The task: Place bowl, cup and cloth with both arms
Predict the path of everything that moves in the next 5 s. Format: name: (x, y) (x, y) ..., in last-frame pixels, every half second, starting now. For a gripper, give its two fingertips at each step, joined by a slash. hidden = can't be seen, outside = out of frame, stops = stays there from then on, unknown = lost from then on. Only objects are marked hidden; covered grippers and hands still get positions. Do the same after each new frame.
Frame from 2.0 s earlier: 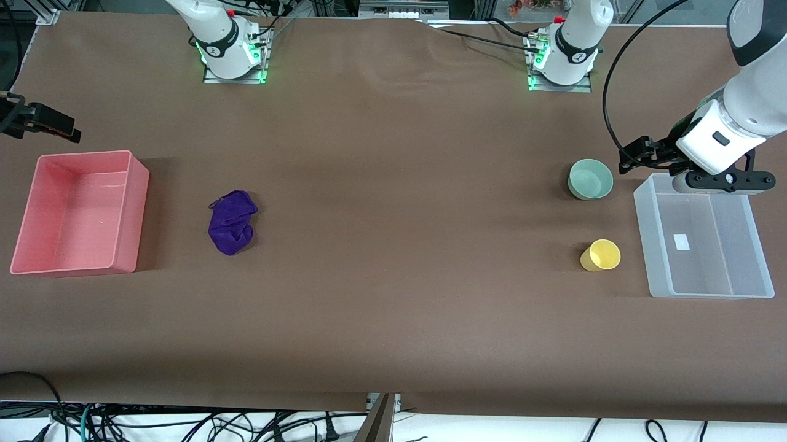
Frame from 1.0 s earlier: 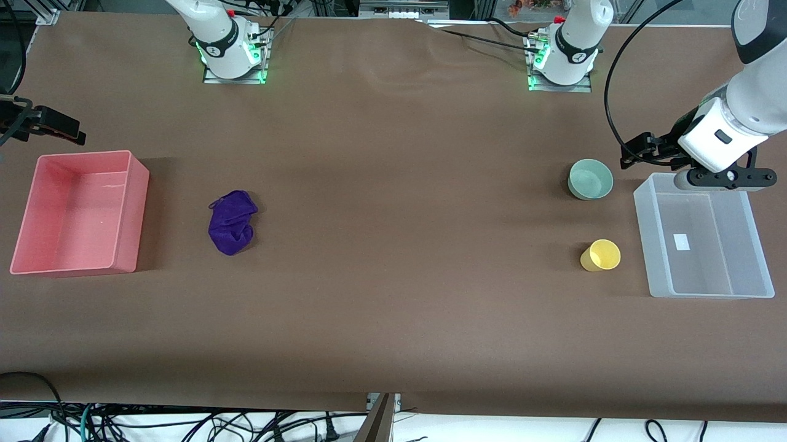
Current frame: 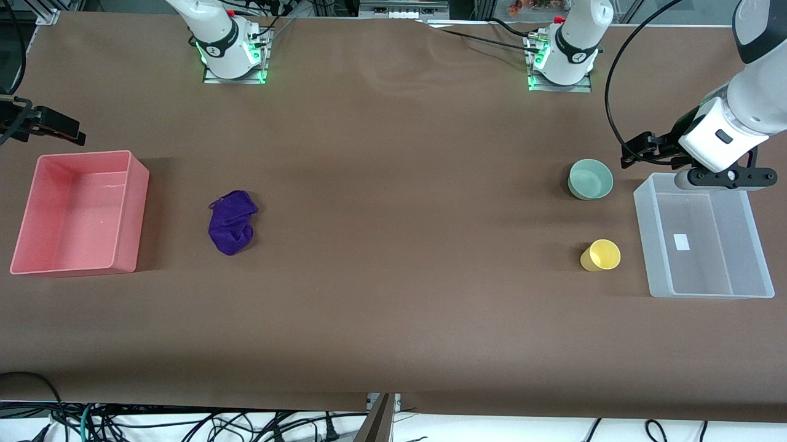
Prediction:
purple cloth: (232, 222) (232, 222) (232, 222) (232, 222) (232, 222) (232, 222) (232, 222) (232, 222) (222, 218) (155, 190) (83, 179)
pale green bowl: (590, 179) (590, 179) (590, 179) (590, 179) (590, 179) (590, 179) (590, 179) (590, 179) (590, 180) (592, 183) (641, 180)
robot's left gripper: (625, 163)/(670, 164) (624, 161)/(670, 162) (624, 161)/(670, 162) (623, 159)/(669, 160) (635, 158)/(682, 158) (609, 173)/(648, 182) (595, 182)/(625, 200) (590, 184)/(615, 204) (590, 191)/(599, 199) (601, 199)/(602, 200) (647, 197)/(648, 198)
robot's right gripper: (29, 137)/(81, 140) (30, 137)/(82, 140) (32, 137)/(84, 140) (58, 157)/(107, 158) (113, 191)/(156, 190) (157, 211)/(194, 211) (196, 217)/(228, 219) (216, 220)/(243, 221) (224, 218)/(227, 219) (132, 178)/(135, 178) (39, 165)/(42, 164)

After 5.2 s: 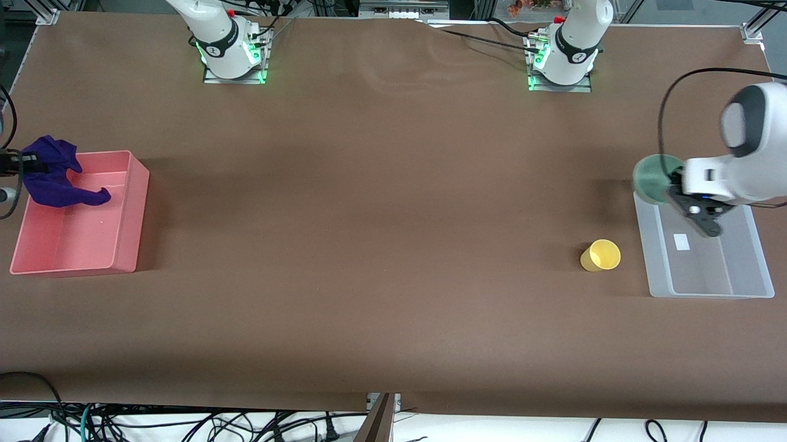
purple cloth: (59, 176) (81, 180) (98, 195) (98, 200) stops
pale green bowl: (658, 179) (717, 194) (686, 224) stops
yellow cup: (601, 255) (601, 255) (601, 255) (601, 255) (601, 255) (601, 255) (602, 255) (602, 255) (629, 238) (690, 229) (705, 228)
robot's left gripper: (671, 199)/(673, 200) (729, 212)/(730, 213) (698, 239)/(699, 241) (702, 231)/(721, 250) (688, 216)/(723, 235) (616, 247)/(650, 251) (602, 258)/(625, 258) (610, 258)/(612, 258) (636, 240)/(637, 240) (707, 230)/(709, 231) (722, 237)/(723, 237)
robot's right gripper: (43, 169)/(46, 168) (69, 175)/(72, 174) (92, 186)/(95, 186) (96, 200)/(100, 199) (50, 207)/(75, 202) (16, 193)/(60, 184) (47, 178)/(95, 174) (22, 168)/(74, 163) (16, 142)/(69, 139) (19, 141)/(71, 139) (22, 147)/(73, 145)

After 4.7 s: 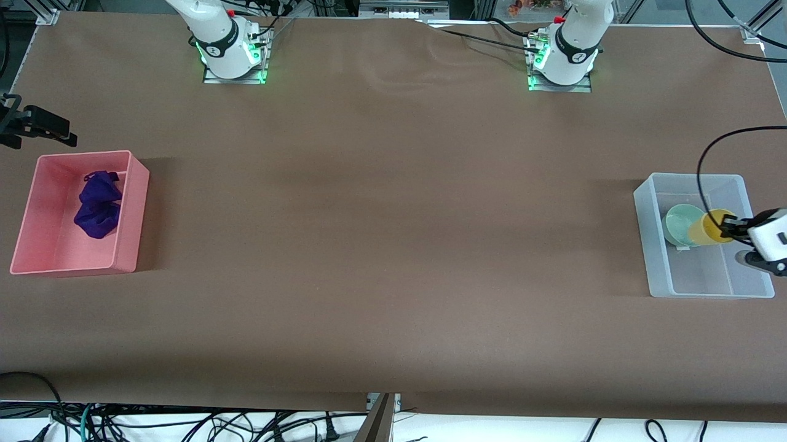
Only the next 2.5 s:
yellow cup: (712, 227) (702, 228) (692, 230) stops
robot's left gripper: (725, 233)/(727, 233) (711, 237)/(712, 237) (700, 234)/(708, 237) (706, 225)/(740, 240) (666, 185)/(712, 201) (637, 166)/(688, 180)

